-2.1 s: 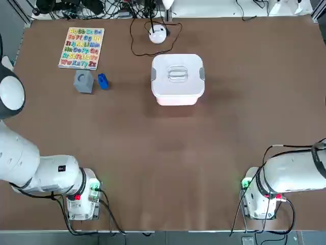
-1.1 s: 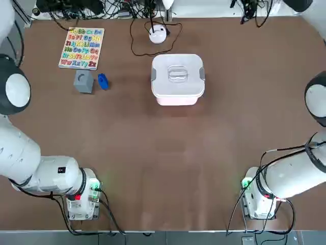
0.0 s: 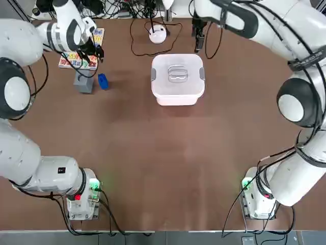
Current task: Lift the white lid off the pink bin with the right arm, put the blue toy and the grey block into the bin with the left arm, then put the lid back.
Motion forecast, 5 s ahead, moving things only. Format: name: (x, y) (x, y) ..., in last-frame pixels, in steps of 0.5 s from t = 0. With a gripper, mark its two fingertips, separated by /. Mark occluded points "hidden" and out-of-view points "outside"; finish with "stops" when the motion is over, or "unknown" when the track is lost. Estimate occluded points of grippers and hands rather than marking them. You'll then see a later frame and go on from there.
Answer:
white lid: (178, 75) (178, 75) (178, 75) (178, 75) (178, 75) (179, 75) (182, 70) (201, 51) (223, 41) (237, 35) (237, 35)
blue toy: (103, 81) (103, 81) (103, 80) (102, 76) (101, 73) (100, 55) (104, 40) (129, 37) (149, 51) (163, 66) (167, 81)
left gripper: (89, 63)/(102, 62) (93, 71)/(106, 70) (96, 77)/(108, 75) (97, 74)/(106, 72) (97, 70)/(104, 68) (96, 52)/(104, 50) (99, 37)/(107, 35) (124, 34)/(133, 32) (145, 48)/(154, 46) (159, 63)/(167, 61) (157, 68)/(169, 64)
right gripper: (194, 42)/(196, 53) (186, 55)/(188, 64) (180, 65)/(181, 73) (179, 67)/(179, 74) (178, 70)/(178, 74) (178, 70)/(178, 74) (181, 64)/(181, 68) (200, 43)/(201, 46) (222, 32)/(223, 36) (237, 26)/(238, 30) (237, 26)/(238, 30)

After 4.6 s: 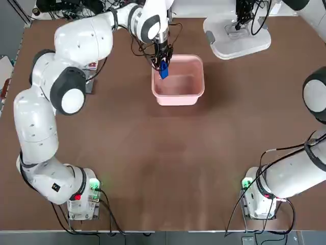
blue toy: (164, 69) (167, 84) (172, 89) stops
grey block: (84, 82) (84, 82) (84, 82) (84, 82) (84, 82) (83, 82) (85, 79) (95, 65) (105, 52) (129, 48) (154, 55)
left gripper: (159, 67)/(168, 64) (157, 69)/(170, 63) (129, 44)/(145, 39) (98, 52)/(113, 49) (77, 60)/(91, 59) (81, 74)/(92, 73) (83, 76)/(89, 76) (93, 61)/(99, 60) (103, 45)/(109, 44) (126, 39)/(132, 38) (152, 46)/(158, 44)

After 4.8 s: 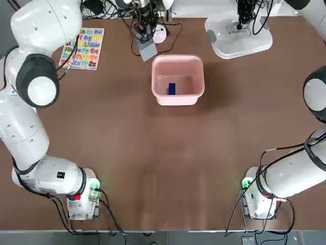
white lid: (238, 34) (238, 34) (237, 34) (228, 33) (215, 35) (193, 47) (180, 62) (179, 66) (178, 71) stops
grey block: (147, 49) (166, 64) (171, 71) (172, 76) (172, 80) (172, 80) (172, 80) (172, 80) hidden hidden hidden
left gripper: (144, 39)/(150, 38) (164, 55)/(169, 54) (167, 60)/(178, 56) outside outside outside outside outside outside outside outside
right gripper: (238, 26)/(239, 30) (238, 26)/(239, 30) (237, 26)/(238, 30) (228, 26)/(228, 30) (215, 29)/(215, 32) (193, 42)/(193, 45) (180, 56)/(180, 60) (179, 60)/(179, 64) (177, 66)/(177, 70) (176, 68)/(177, 76) (178, 67)/(180, 77)

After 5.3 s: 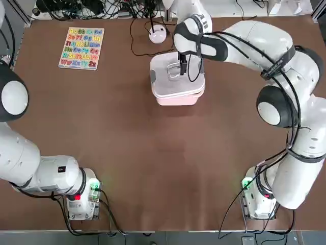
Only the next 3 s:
right gripper: (180, 65)/(182, 75) (192, 45)/(196, 56) (220, 24)/(234, 34) (256, 8)/(276, 14) (278, 9)/(299, 10) (279, 13)/(300, 13) (282, 14)/(303, 12)

